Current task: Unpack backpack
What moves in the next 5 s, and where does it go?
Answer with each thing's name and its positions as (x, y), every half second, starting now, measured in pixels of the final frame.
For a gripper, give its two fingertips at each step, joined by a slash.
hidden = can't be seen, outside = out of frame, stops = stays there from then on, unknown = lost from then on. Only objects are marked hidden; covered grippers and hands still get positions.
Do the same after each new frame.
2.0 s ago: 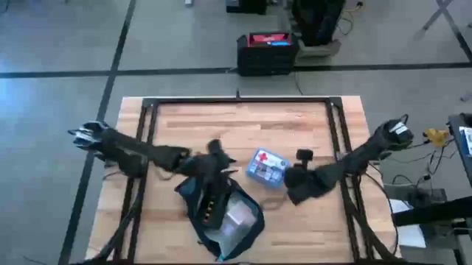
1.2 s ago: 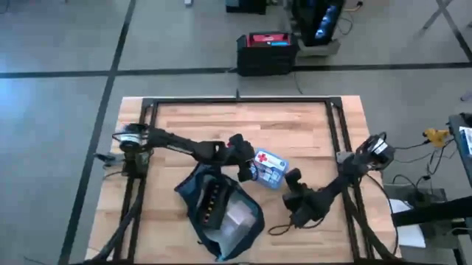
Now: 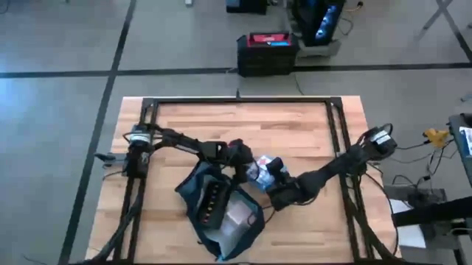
dark blue backpack: (221, 212) (219, 212) (220, 210) (220, 209) (220, 209) (220, 208) (212, 204) (203, 198) (204, 198) (206, 199) (204, 209)
blue first aid kit: (266, 173) (262, 172) (253, 198) (249, 210) (245, 216) (241, 222) (229, 216) (215, 207) (208, 203) (201, 199) (202, 206)
black case with orange markings: (214, 205) (213, 206) (212, 206) (212, 206) (212, 206) (212, 206) (204, 204) (192, 201) hidden hidden hidden
robot's left gripper: (247, 164)/(247, 169) (237, 157)/(237, 163) (203, 170)/(205, 176) (185, 179)/(188, 186) (189, 174)/(196, 185) (190, 176)/(192, 179) (204, 189)/(204, 189) (204, 191)/(204, 191) (200, 179)/(200, 179) (182, 170)/(182, 170) (182, 172)/(182, 172)
robot's right gripper: (270, 173)/(265, 164) (267, 171)/(265, 167) (262, 196)/(261, 191) (244, 207)/(242, 203) (242, 206)/(240, 202) (245, 218)/(242, 215) (225, 204)/(222, 202) (216, 201)/(214, 197) (212, 191)/(210, 188) (206, 190)/(204, 185) (211, 202)/(205, 192)

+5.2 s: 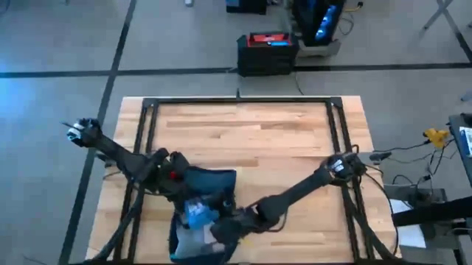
robot's left gripper: (184, 171)/(184, 171) (181, 172)/(181, 172) (179, 174)/(179, 174) (162, 187)/(162, 187) (174, 191)/(174, 191) (185, 176)/(185, 176) (189, 199)/(189, 199) (185, 231)/(185, 231) (193, 221)/(193, 221) (194, 224)/(194, 224) (194, 225)/(194, 225)
robot's right gripper: (208, 214)/(202, 201) (212, 227)/(206, 211) (220, 242)/(214, 224) (245, 191)/(247, 177) (238, 186)/(238, 185) (223, 167)/(223, 167) (220, 202)/(220, 202) (229, 233)/(229, 233) (241, 212)/(241, 212) (238, 193)/(238, 191) (234, 197)/(234, 188)

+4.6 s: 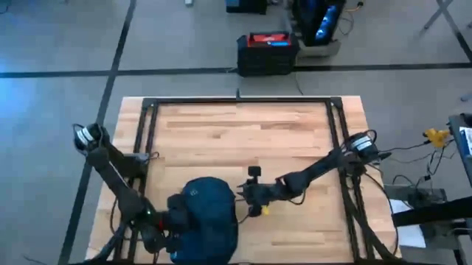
dark blue backpack: (205, 222) (205, 222) (204, 222) (207, 218) (212, 213) (215, 211) (215, 210) (211, 195) (207, 180) (208, 178) (212, 180)
robot's left gripper: (194, 224)/(194, 224) (194, 226)/(194, 226) (198, 201)/(198, 201) (213, 165)/(213, 166) (216, 152)/(217, 159) (217, 153)/(218, 161) (222, 168)/(221, 173) (215, 165)/(215, 165) (199, 143)/(199, 143) (205, 142)/(205, 142) (208, 141)/(208, 141)
robot's right gripper: (237, 192)/(237, 188) (233, 195)/(232, 187) (229, 196)/(228, 192) (229, 187)/(229, 187) (233, 169)/(233, 169) (234, 170)/(234, 170) (233, 165)/(233, 165) (237, 162)/(237, 162) (246, 180)/(246, 180) (248, 175)/(248, 175) (231, 153)/(231, 146)

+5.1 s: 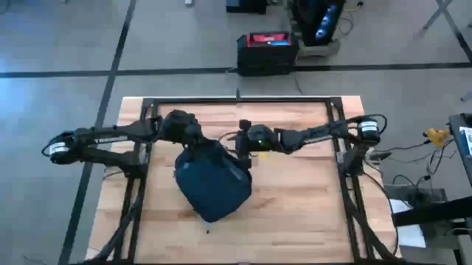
dark blue backpack: (213, 180) (213, 180) (211, 176) (210, 172) (208, 169) (214, 164) (220, 159) (226, 155) stops
robot's left gripper: (208, 141)/(208, 141) (208, 141)/(208, 141) (200, 135)/(200, 135) (187, 132)/(187, 132) (188, 140)/(188, 140) (200, 141)/(200, 141) (200, 134)/(202, 137) (217, 137)/(217, 144) (242, 126)/(241, 135) (255, 140)/(250, 146) (257, 143)/(257, 143)
robot's right gripper: (227, 150)/(227, 142) (220, 145)/(220, 144) (230, 157)/(230, 157) (250, 167)/(250, 167) (249, 152)/(249, 152) (246, 131)/(246, 131) (252, 132)/(252, 132) (259, 136)/(259, 136) stops

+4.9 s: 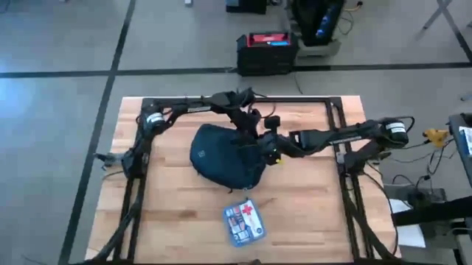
dark blue backpack: (227, 157) (219, 154) (212, 153) (209, 155) stops
blue first aid kit: (244, 223) (244, 223) (244, 223) (244, 223) (244, 223) (244, 223) (244, 223) (241, 223) (237, 222) (245, 214) (262, 185)
robot's left gripper: (258, 142)/(256, 145) (245, 134)/(245, 134) (216, 124)/(216, 124) (206, 115)/(206, 116) (209, 133)/(210, 140) (226, 181)/(225, 186) (236, 191)/(236, 195) (236, 197)/(235, 200) (236, 197)/(236, 201) (230, 185)/(230, 189) (228, 173)/(229, 180)
robot's right gripper: (260, 136)/(260, 136) (268, 132)/(268, 132) (270, 145)/(270, 137) (268, 200)/(265, 187) (268, 232)/(264, 220) (266, 250)/(262, 237) (258, 245)/(255, 232) (252, 229)/(247, 219) (247, 220)/(244, 210) (251, 212)/(249, 208) (277, 183)/(277, 178)

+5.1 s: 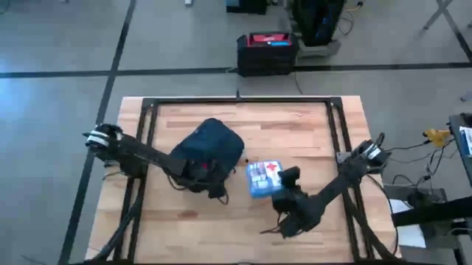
dark blue backpack: (206, 155) (204, 152) (201, 148) (201, 148) (200, 148) (199, 147) (201, 151) (207, 164) (213, 177) (214, 182) (214, 182)
blue first aid kit: (265, 179) (270, 166) (257, 159) (261, 148) (263, 148) (262, 148) (261, 154) (261, 171) (262, 188) (259, 190) (258, 187)
robot's left gripper: (227, 168)/(229, 176) (223, 146)/(227, 155) (219, 139)/(219, 139) (224, 150)/(224, 151) (223, 144)/(229, 154) (212, 131)/(219, 140) (216, 156)/(218, 160) (214, 176)/(214, 178) (234, 191)/(234, 201) (230, 193)/(231, 202) (212, 206)/(211, 215)
robot's right gripper: (279, 179)/(279, 173) (282, 166)/(283, 161) (270, 160)/(270, 155) (275, 150)/(276, 145) (274, 151)/(275, 146) (274, 151)/(275, 146) (272, 153)/(272, 148) (279, 162)/(279, 157) (282, 186)/(281, 180) (267, 184)/(267, 178) (270, 184)/(270, 178)

